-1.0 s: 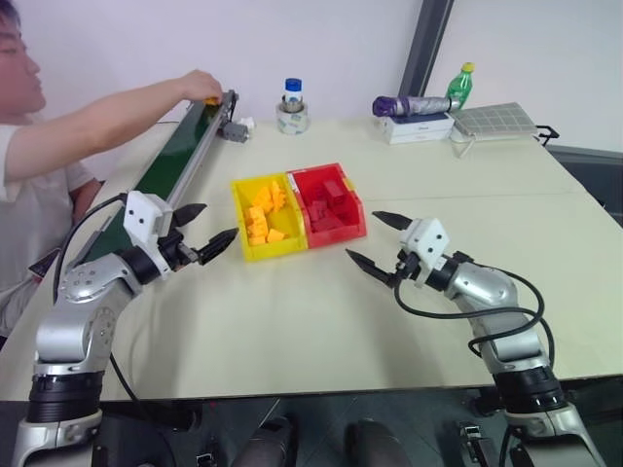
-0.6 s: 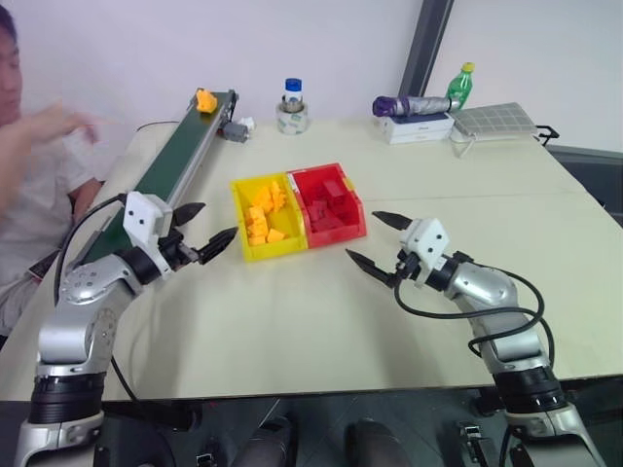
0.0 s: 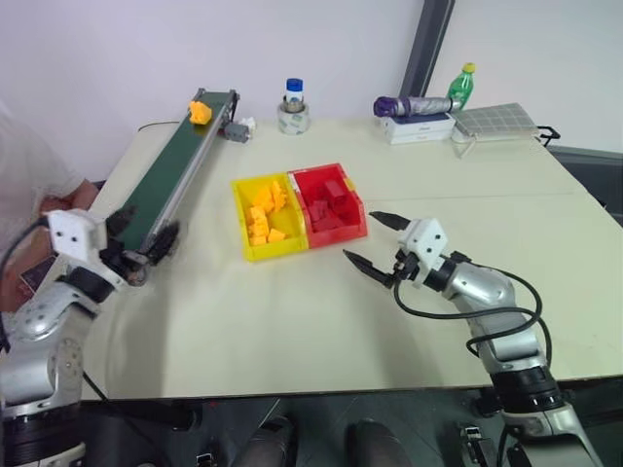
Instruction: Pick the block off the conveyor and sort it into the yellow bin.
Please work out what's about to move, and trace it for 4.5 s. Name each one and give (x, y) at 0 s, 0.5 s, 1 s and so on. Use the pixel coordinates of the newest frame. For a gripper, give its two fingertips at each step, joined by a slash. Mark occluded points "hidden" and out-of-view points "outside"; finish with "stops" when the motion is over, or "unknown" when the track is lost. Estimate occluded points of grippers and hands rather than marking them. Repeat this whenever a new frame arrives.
yellow toy block: (200, 113) (195, 123) (186, 134) (178, 147) (168, 161) (169, 173) (196, 176) (223, 180) (267, 211) (276, 217)
left gripper: (135, 205)/(178, 222) (60, 236)/(115, 239) (59, 233)/(111, 233) (70, 224)/(121, 227) (103, 197)/(147, 202) (146, 179)/(182, 179) (177, 178)/(212, 176) (208, 176)/(242, 172) (248, 171)/(283, 176) (233, 202)/(262, 220)
right gripper: (369, 213)/(343, 250) (358, 220)/(335, 255) (354, 220)/(332, 258) (356, 219)/(332, 257) (357, 218)/(333, 255) (359, 217)/(333, 253) (360, 217)/(335, 252) stops

